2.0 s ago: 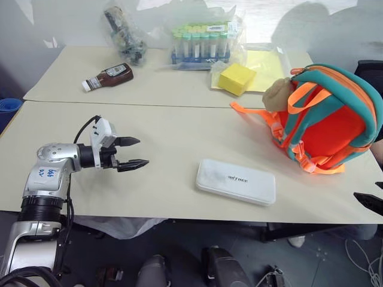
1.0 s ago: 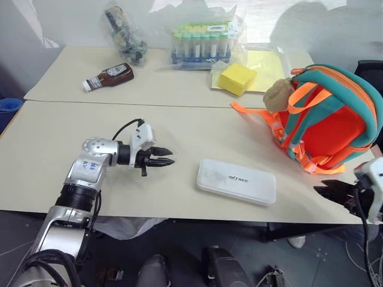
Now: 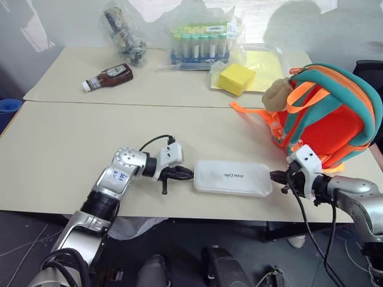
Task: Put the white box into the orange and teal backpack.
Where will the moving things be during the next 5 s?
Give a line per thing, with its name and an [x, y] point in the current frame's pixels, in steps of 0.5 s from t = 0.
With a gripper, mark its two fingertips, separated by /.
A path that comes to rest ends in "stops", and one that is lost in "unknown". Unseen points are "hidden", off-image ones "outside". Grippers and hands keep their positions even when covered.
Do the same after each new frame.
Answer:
white box: [233, 178] [230, 177] [230, 177] [229, 175] [226, 170] [204, 146] [192, 129] [180, 112] [181, 73] [199, 99] [175, 89]
orange and teal backpack: [328, 118] [328, 118] [328, 118] [328, 118] [328, 118] [327, 117] [324, 113] [317, 111] [282, 131] [277, 143] [278, 139]
beige plush keychain: [278, 95] [278, 95] [278, 95] [278, 95] [278, 95] [278, 94] [278, 91] [273, 91] [217, 126] [231, 157] [241, 146]
left gripper: [194, 173]/[194, 176] [174, 167]/[179, 174] [191, 172]/[196, 171] [202, 175]/[208, 173] [202, 169]/[207, 166] [183, 148]/[188, 144] [171, 133]/[175, 129] [160, 118]/[163, 113] [157, 84]/[160, 80] [165, 99]/[169, 106] [141, 85]/[144, 93]
right gripper: [269, 175]/[270, 173] [272, 179]/[273, 177] [270, 180]/[271, 178] [270, 182]/[272, 179] [279, 185]/[284, 180] [298, 163]/[310, 155] [284, 136]/[297, 131] [263, 120]/[278, 115] [245, 158]/[263, 149] [271, 168]/[286, 158] [271, 167]/[286, 158]

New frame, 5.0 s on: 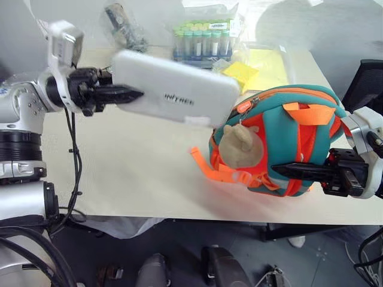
white box: [175, 89] [193, 92] [203, 87] [200, 98] [216, 105] [228, 110] [237, 117] [244, 107] [272, 142] hidden hidden
orange and teal backpack: [278, 139] [284, 140] [286, 141] [289, 141] [303, 148] [310, 154] [313, 156] [309, 152] [307, 154] [297, 146] [300, 145]
beige plush keychain: [241, 146] [243, 141] [245, 144] [249, 147] [250, 147] [250, 150] [247, 150] [251, 141] [245, 147] [239, 136] [239, 130]
left gripper: [141, 85]/[144, 93] [161, 86]/[165, 96] [168, 80]/[173, 90] [167, 89]/[171, 101] [188, 92]/[191, 107] [199, 95]/[201, 111] [209, 102]/[212, 117] [215, 93]/[218, 106] [250, 127]/[245, 143] [233, 113]/[228, 146] [241, 106]/[236, 141]
right gripper: [271, 167]/[286, 158] [271, 171]/[287, 162] [272, 171]/[288, 163] [271, 170]/[287, 162] [270, 182]/[286, 172] [268, 186]/[285, 176] [267, 188]/[285, 177] [266, 187]/[284, 176] [260, 185]/[278, 174] [255, 176]/[272, 168] [255, 173]/[272, 165]

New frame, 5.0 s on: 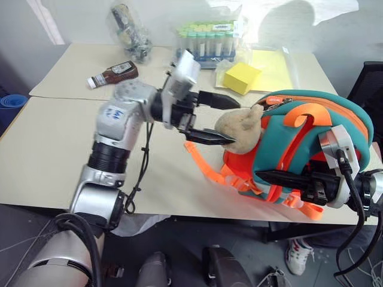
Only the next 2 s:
orange and teal backpack: [300, 145] [297, 145] [290, 144] [296, 143] [299, 142]
beige plush keychain: [239, 130] [240, 131] [194, 124] [206, 147] [211, 155]
left gripper: [241, 106]/[236, 141] [242, 121]/[241, 138] [194, 117]/[193, 131] [191, 130]/[191, 151] [178, 127]/[180, 150]
right gripper: [255, 173]/[272, 165] [256, 173]/[272, 166] [264, 177]/[281, 170] [294, 178]/[309, 167] [337, 182]/[345, 164]

